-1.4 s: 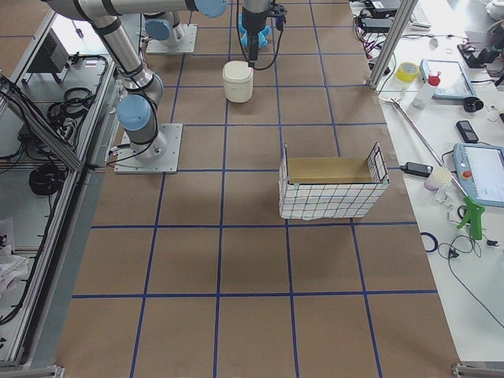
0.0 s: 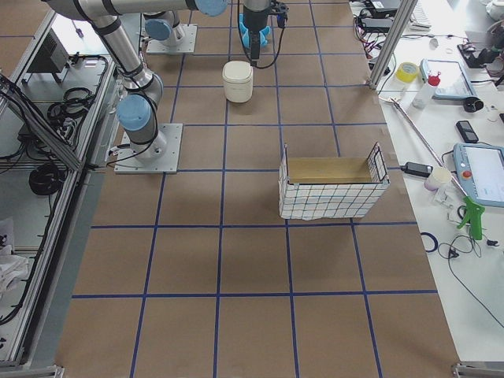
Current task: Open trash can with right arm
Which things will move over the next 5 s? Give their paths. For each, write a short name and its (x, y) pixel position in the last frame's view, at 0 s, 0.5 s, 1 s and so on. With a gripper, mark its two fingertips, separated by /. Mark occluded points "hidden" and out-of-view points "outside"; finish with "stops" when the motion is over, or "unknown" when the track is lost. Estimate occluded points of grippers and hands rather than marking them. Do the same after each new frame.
robot gripper: (254, 66)/(254, 65) (254, 67)/(254, 65) (255, 68)/(255, 66) (254, 68)/(254, 67) (254, 67)/(254, 66) (253, 64)/(253, 63) (251, 61)/(252, 61) (248, 58)/(250, 58) (244, 64)/(245, 64) (241, 69)/(242, 69) (239, 72)/(240, 72)

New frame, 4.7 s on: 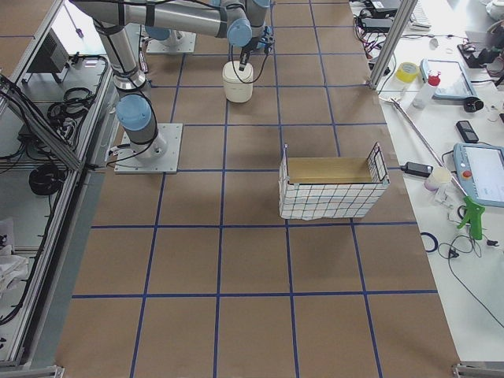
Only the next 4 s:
robot gripper: (240, 70)/(242, 70) (238, 73)/(240, 74) (236, 76)/(238, 77) (236, 78)/(238, 78) (243, 75)/(244, 74) (252, 72)/(253, 71) (261, 70)/(261, 69) (263, 68)/(263, 66) (256, 66)/(256, 65)

